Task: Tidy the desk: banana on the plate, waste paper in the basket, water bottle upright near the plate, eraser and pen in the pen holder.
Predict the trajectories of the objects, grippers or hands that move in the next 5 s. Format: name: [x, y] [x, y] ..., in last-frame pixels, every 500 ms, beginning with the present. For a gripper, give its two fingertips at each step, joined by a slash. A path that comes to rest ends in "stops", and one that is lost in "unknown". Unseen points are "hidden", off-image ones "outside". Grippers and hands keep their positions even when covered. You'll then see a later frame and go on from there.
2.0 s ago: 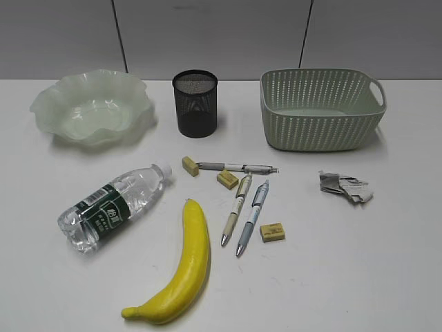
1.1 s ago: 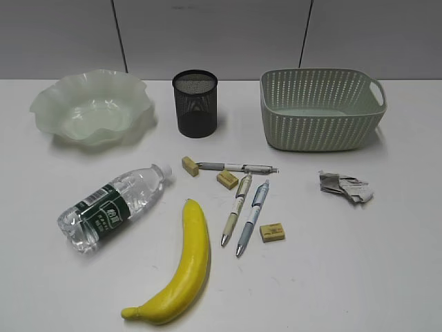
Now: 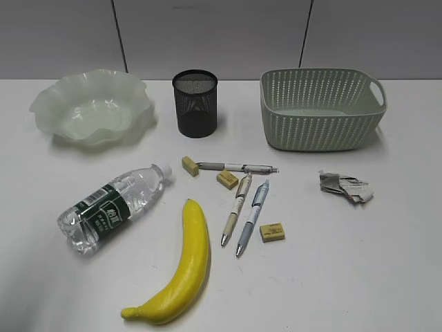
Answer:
yellow banana: [185, 273] [185, 273] [185, 273] [180, 269] [175, 266] [172, 252] [167, 182] [111, 77] [112, 86] [113, 96] [114, 104]
robot's left gripper: outside [61, 154]/[85, 153] [139, 215]/[170, 221] [161, 243]/[199, 254] [174, 246]/[210, 256] [175, 256]/[196, 263] [194, 164]/[217, 169] [87, 54]/[110, 60] [74, 49]/[94, 50] [86, 68]/[108, 70] [75, 61]/[101, 62]

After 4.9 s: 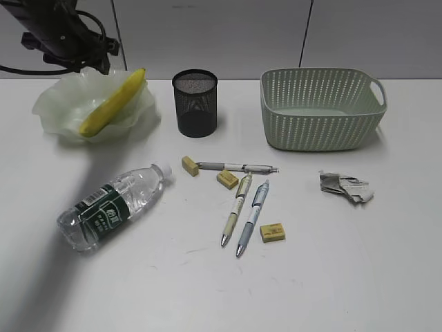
crumpled waste paper: [346, 187] [346, 187] [346, 187] [346, 187] [346, 187] [346, 187] [346, 187] [346, 187] [345, 187] [340, 180] [336, 112]
robot's left gripper: [80, 66]/[105, 68] [22, 9]/[53, 11] outside outside stops
robot's right gripper: outside outside outside outside outside outside outside [355, 165]/[380, 140] [338, 190]/[360, 169] [337, 196]/[344, 189] [336, 110]/[338, 108]

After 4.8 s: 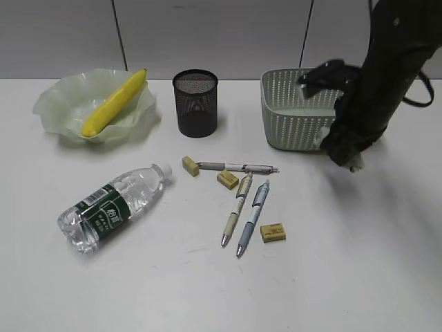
crumpled waste paper: [341, 149] [324, 39] [316, 69] [308, 99] [304, 113] stops
robot's left gripper: outside outside outside outside outside outside outside outside outside [10, 150]/[45, 157] [109, 154]/[138, 172]
robot's right gripper: [339, 162]/[341, 160] [320, 55]/[322, 54] [289, 87]/[318, 76] [324, 93]/[358, 82] [403, 130]/outside [294, 107]/outside outside stops

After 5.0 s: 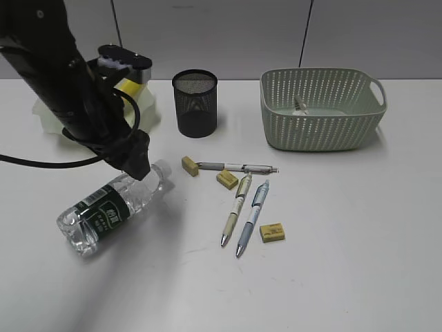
clear water bottle with green label: [113, 207] [113, 208] [112, 208] [106, 193] [84, 157] [56, 135] [75, 139] [94, 157] [96, 161] stops
robot's left gripper: [111, 154]/[141, 172] [119, 170]/[147, 188] [119, 191]/[141, 206] [121, 174]/[145, 187] [84, 131]/[115, 145] [45, 116]/[82, 125] [62, 112]/[96, 114] [84, 144]/[114, 144] [85, 141]/[117, 143] [76, 124]/[116, 126] [58, 109]/[101, 112]

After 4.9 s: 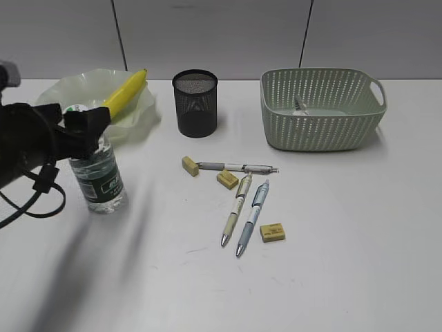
robot's left gripper: [64, 114]/[106, 117] [19, 142]/[62, 152] outside outside stops
robot's right gripper: outside outside outside outside outside outside outside [426, 156]/outside [359, 115]/[388, 91] [321, 105]/[348, 81] [318, 102]/[345, 79]

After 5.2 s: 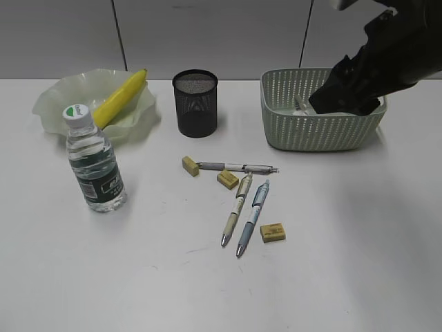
light blue pen: [253, 218] [253, 218] [253, 218] [253, 218] [253, 218] [253, 218] [253, 218] [253, 218] [253, 218] [255, 220] [250, 166]
robot's right gripper: [317, 102]/[345, 79] [316, 99]/[343, 75] [295, 116]/[313, 87] [250, 129]/[258, 100] [242, 145]/[250, 123] [241, 163]/[265, 154] [246, 185]/[278, 185] [243, 201]/[272, 206] [244, 207]/[269, 212] [251, 216]/[262, 218] [244, 159]/[251, 159]

